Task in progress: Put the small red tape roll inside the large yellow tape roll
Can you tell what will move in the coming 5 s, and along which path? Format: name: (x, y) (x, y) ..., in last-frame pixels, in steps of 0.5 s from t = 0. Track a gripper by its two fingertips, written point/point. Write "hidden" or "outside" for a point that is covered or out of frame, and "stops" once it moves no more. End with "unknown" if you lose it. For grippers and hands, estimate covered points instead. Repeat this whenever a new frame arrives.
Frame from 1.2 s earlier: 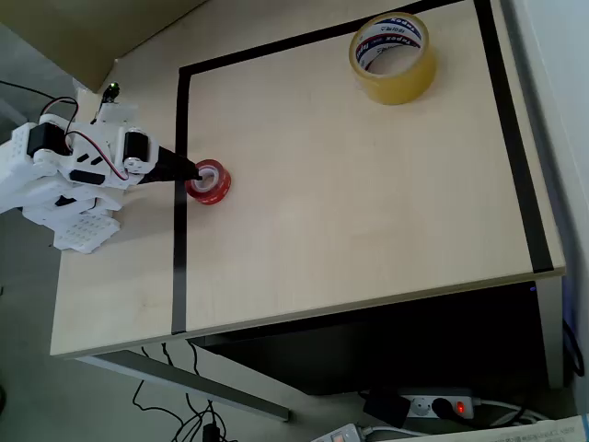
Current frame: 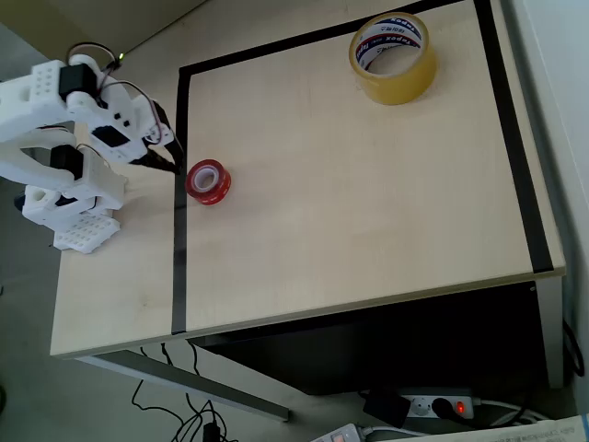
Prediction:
small red tape roll: (208, 182) (208, 182) (212, 181) (234, 174) (267, 164) (267, 164) (267, 164) (267, 164) (267, 146) (268, 115) (269, 84)
gripper: (179, 167)/(179, 167) (167, 178)/(168, 178) (175, 196)/(175, 196) (191, 199)/(191, 199) (253, 166)/(253, 166) (232, 145)/(243, 135) (226, 161)/(257, 139) (228, 174)/(259, 154) (234, 182)/(269, 161) (246, 189)/(253, 185) (262, 132)/(268, 125)

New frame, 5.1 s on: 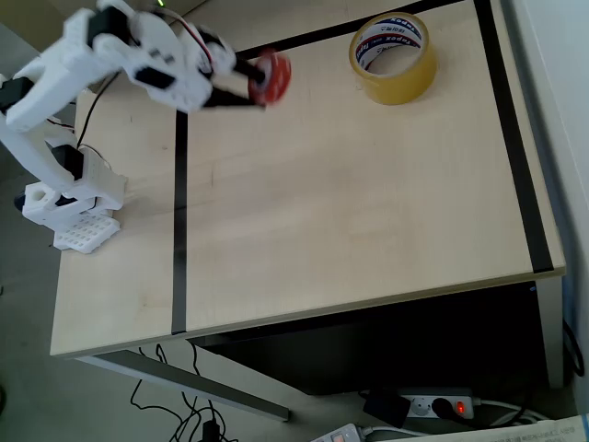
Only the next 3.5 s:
small red tape roll: (270, 78) (338, 34) (352, 39) (378, 45) (405, 51) stops
gripper: (266, 105)/(271, 98) (337, 59)/(341, 50) (360, 56)/(363, 47) (355, 67)/(366, 43) (325, 65)/(329, 57) (244, 46)/(244, 46) (211, 142)/(211, 142) (195, 178)/(195, 178)

